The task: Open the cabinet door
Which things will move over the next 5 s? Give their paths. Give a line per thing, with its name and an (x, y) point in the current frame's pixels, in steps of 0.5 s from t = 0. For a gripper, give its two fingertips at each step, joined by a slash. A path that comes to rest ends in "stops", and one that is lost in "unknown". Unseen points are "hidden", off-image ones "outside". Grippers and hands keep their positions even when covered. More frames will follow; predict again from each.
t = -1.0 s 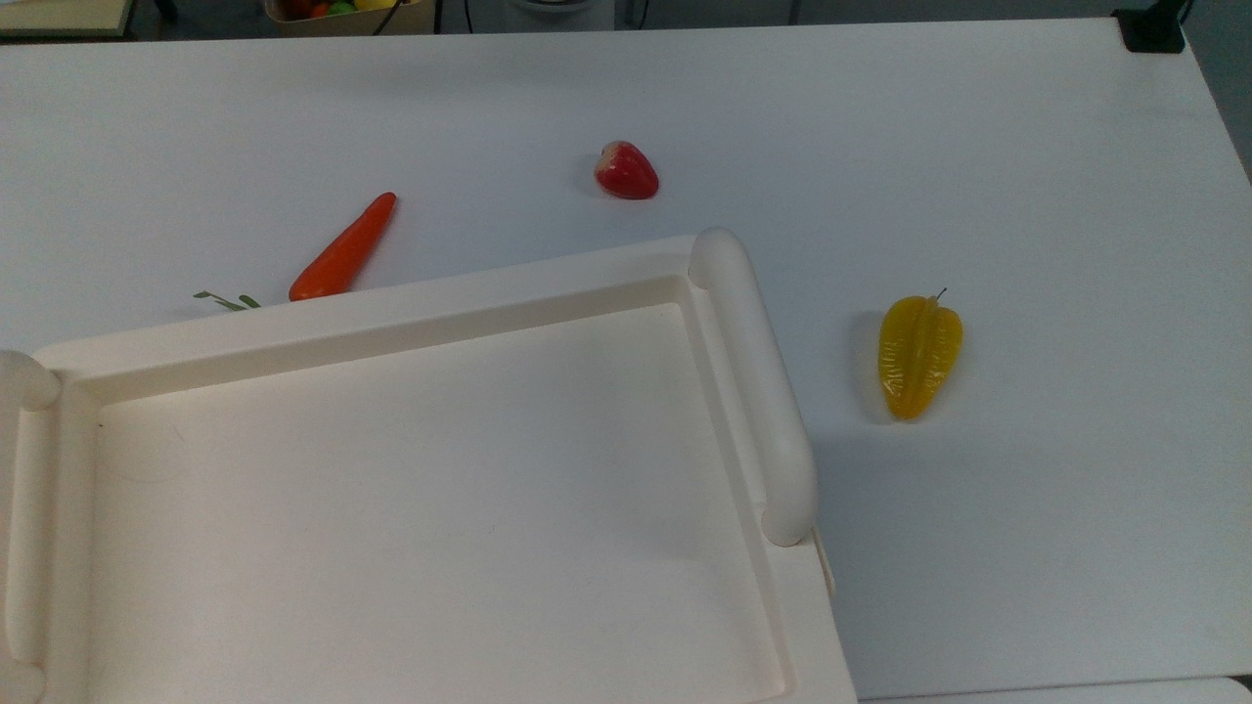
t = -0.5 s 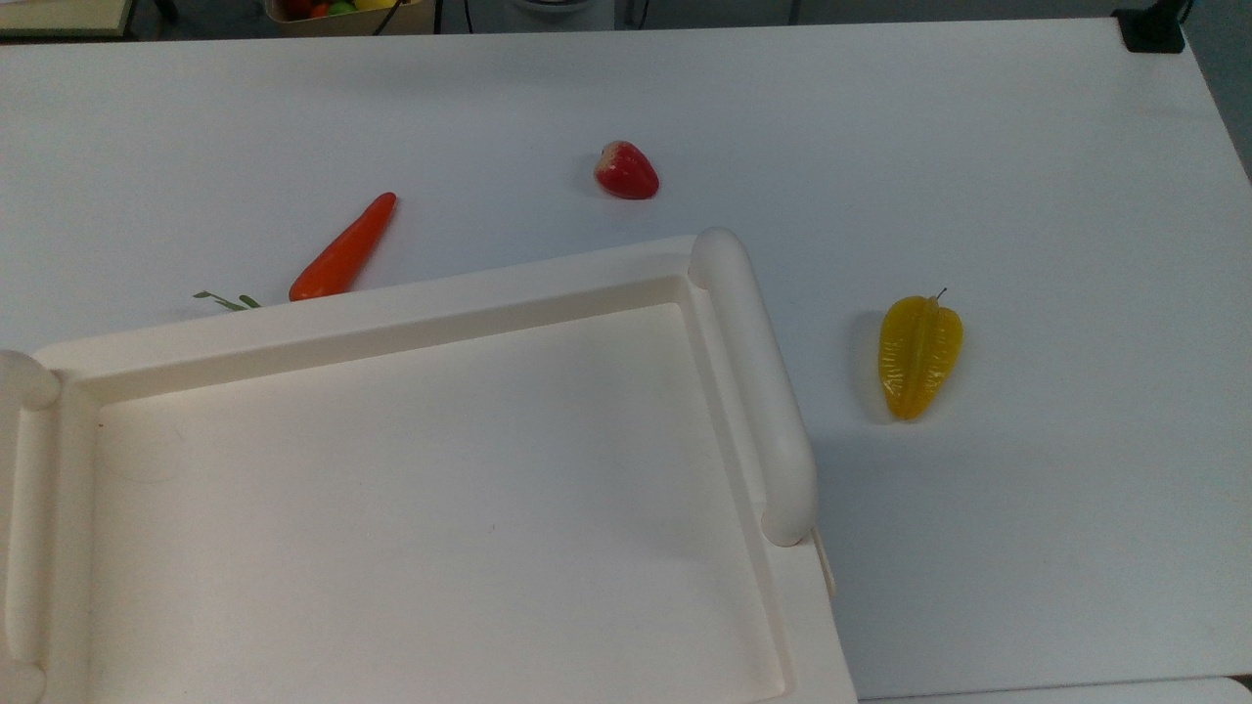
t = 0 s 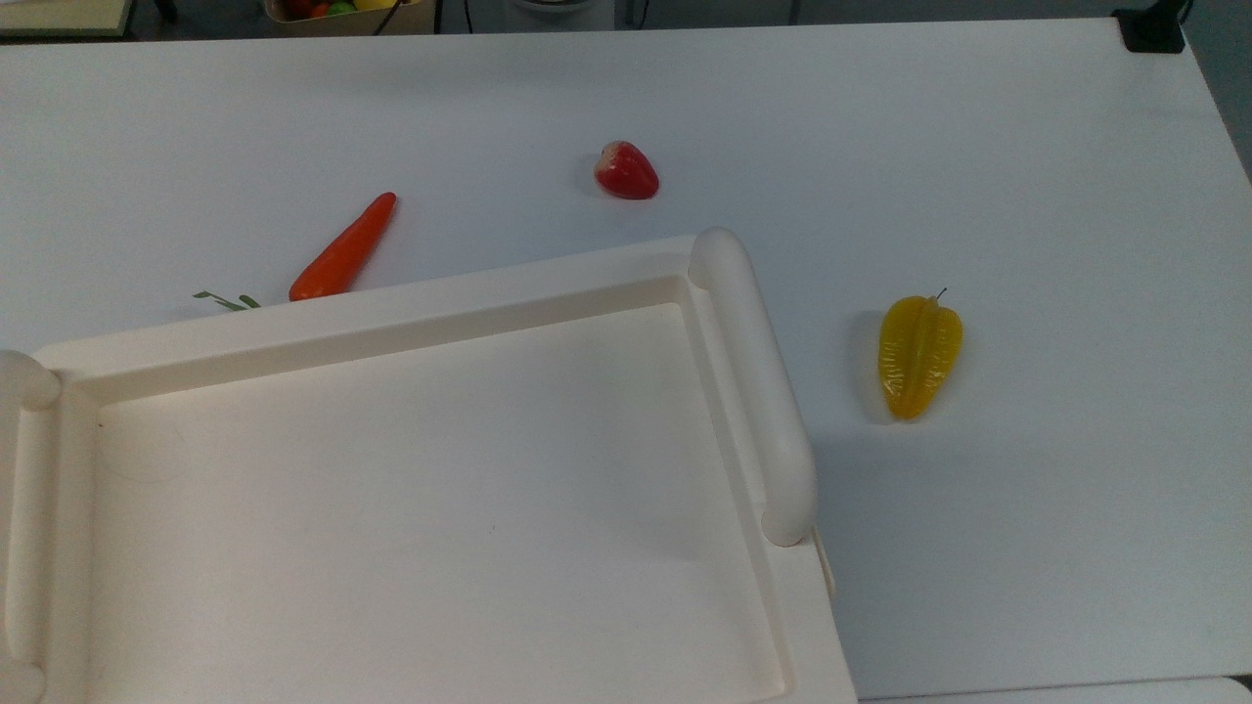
gripper: outside outside outside outside (408, 67)/(527, 49) (541, 199)/(674, 175) (577, 330)/(674, 322) (591, 368)/(643, 366) (608, 367)/(636, 366) (577, 275)/(604, 274) (485, 156)/(500, 156)

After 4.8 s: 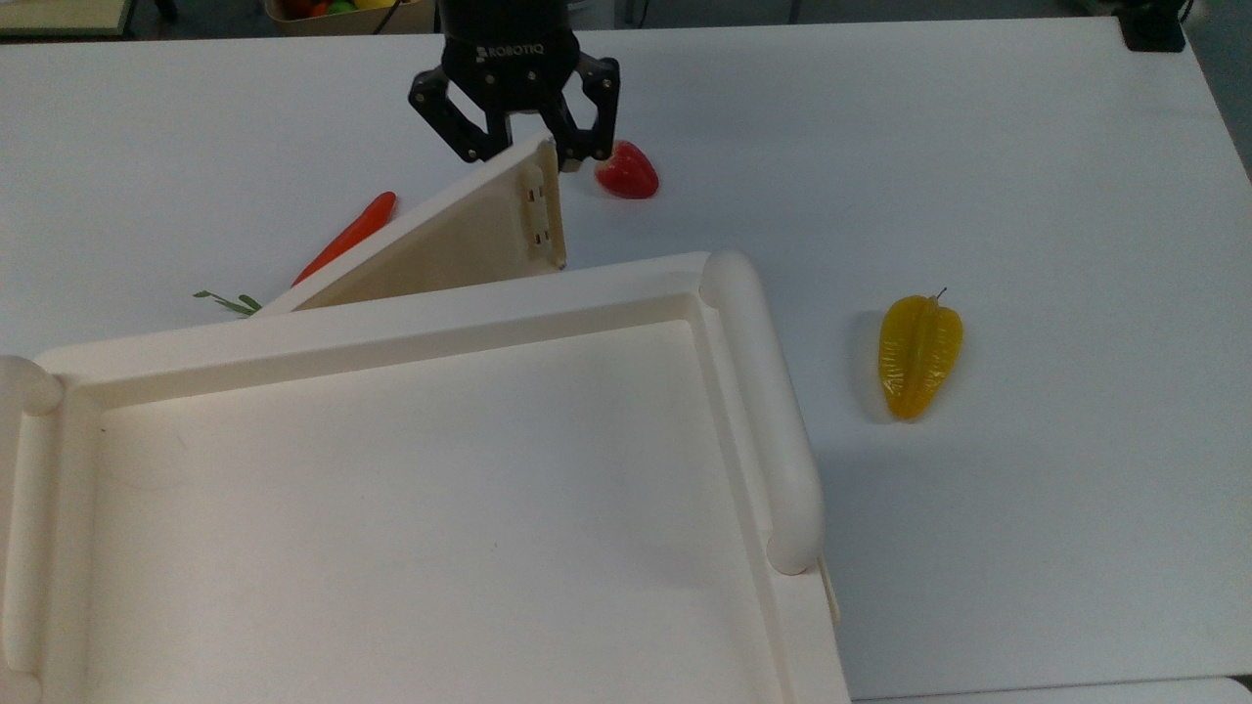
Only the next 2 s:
white cabinet door: (419, 295) (343, 244) (287, 225) (248, 217) (233, 217)
gripper: (530, 209)/(555, 207) (392, 80)/(428, 79) outside outside outside

